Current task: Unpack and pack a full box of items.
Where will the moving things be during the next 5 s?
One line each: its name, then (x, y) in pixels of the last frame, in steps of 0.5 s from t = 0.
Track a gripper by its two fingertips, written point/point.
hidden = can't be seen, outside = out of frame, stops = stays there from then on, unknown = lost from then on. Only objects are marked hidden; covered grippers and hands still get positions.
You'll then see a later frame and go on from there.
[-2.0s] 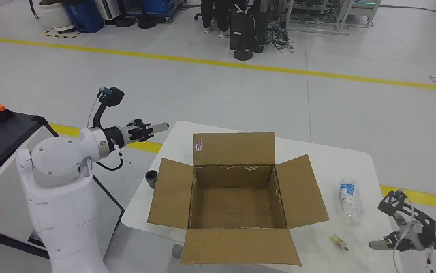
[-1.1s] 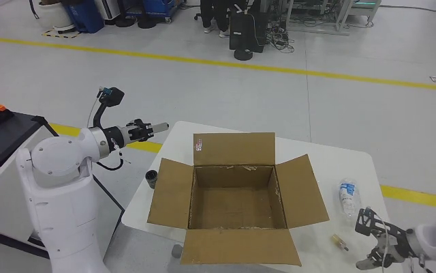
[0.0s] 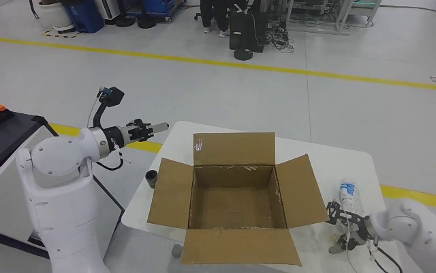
small amber bottle: (339, 242) (339, 242) (339, 242) (339, 242) (339, 242) (340, 242) (343, 239) (345, 235) (358, 217) (366, 206) (367, 200)
right gripper: (329, 250)/(342, 238) (335, 246)/(344, 238) (336, 250)/(345, 241) (335, 249)/(344, 240) (334, 248)/(343, 240) (333, 246)/(342, 239) (337, 242)/(345, 235) (341, 237)/(347, 232) (352, 217)/(356, 210) (359, 207)/(362, 198) (359, 201)/(363, 192)

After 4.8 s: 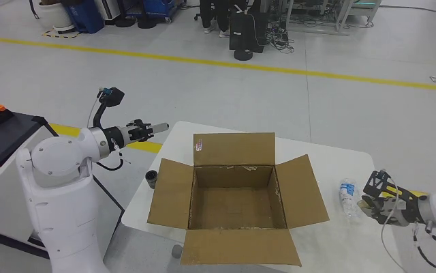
small amber bottle: (367, 206) (368, 192) (351, 190) (333, 188) (327, 185) (327, 185) (325, 187) (312, 192) (288, 185) (283, 183) (280, 185)
right gripper: (359, 207)/(362, 198) (360, 192)/(364, 184) (343, 191)/(346, 181) (326, 191)/(327, 179) (321, 189)/(321, 176) (320, 188)/(321, 176) (318, 190)/(318, 177) (306, 197)/(303, 183) (282, 189)/(280, 177) (277, 187)/(276, 175) (276, 189)/(275, 177)

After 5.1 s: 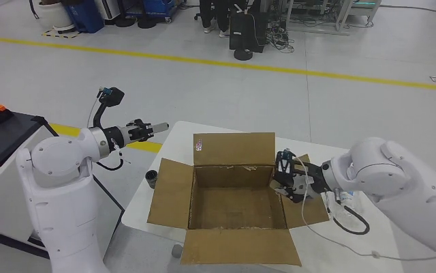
small amber bottle: (279, 186) (266, 183) (254, 181) (252, 184) (251, 186) (247, 192) (242, 196) (239, 197) (238, 201) (238, 203) (234, 208)
right gripper: (275, 190)/(275, 178) (261, 185)/(264, 176) (249, 181)/(254, 175) (247, 183)/(253, 177) (246, 186)/(252, 180) (243, 192)/(250, 189) (237, 195)/(246, 196) (235, 196)/(243, 198) (234, 200)/(244, 202) (234, 202)/(244, 204) (231, 201)/(249, 202)

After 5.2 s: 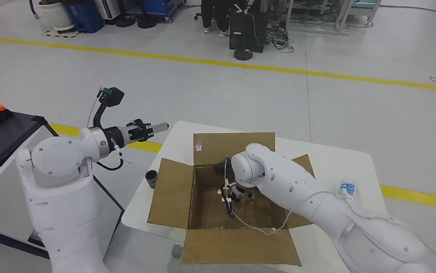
right gripper: (228, 200)/(253, 200) (225, 186)/(248, 187) (251, 176)/(262, 179) (265, 166)/(274, 168) (280, 155)/(285, 157) (300, 151)/(305, 152) (312, 154)/(317, 155) (319, 153)/(326, 155) (333, 160)/(349, 165) (342, 164)/(363, 171) (343, 170)/(365, 177)

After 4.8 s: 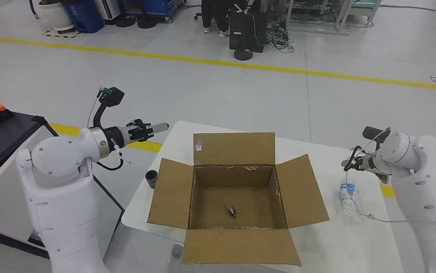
clear plastic water bottle with blue label: (350, 201) (349, 201) (348, 201) (349, 201) (349, 199) (349, 197) (348, 195) (347, 193) (348, 192) (347, 195) (346, 197)
right gripper: (342, 164)/(363, 171) (345, 179)/(368, 187) (338, 186)/(363, 194) (330, 190)/(358, 195) (330, 193)/(358, 197) (330, 195)/(358, 197) (333, 192)/(358, 194) (334, 188)/(356, 191) (337, 187)/(356, 193) (338, 192)/(358, 197) (334, 195)/(359, 200)

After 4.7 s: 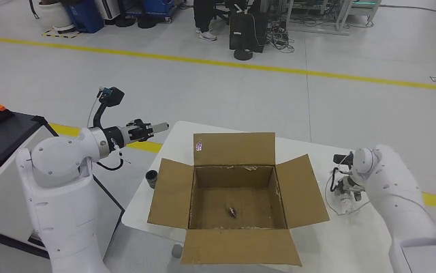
clear plastic water bottle with blue label: (345, 196) (346, 197) (347, 199) (347, 199) (347, 197) (352, 183) (358, 175) (355, 170) (348, 161) (342, 155) (339, 156)
right gripper: (337, 194)/(358, 199) (332, 195)/(360, 200) (329, 197)/(361, 201) (333, 197)/(358, 200) (336, 195)/(357, 198) (342, 181)/(357, 184) (349, 175)/(358, 176) (346, 170)/(353, 171) (338, 160)/(344, 162) (331, 154)/(337, 157) (327, 155)/(334, 157)

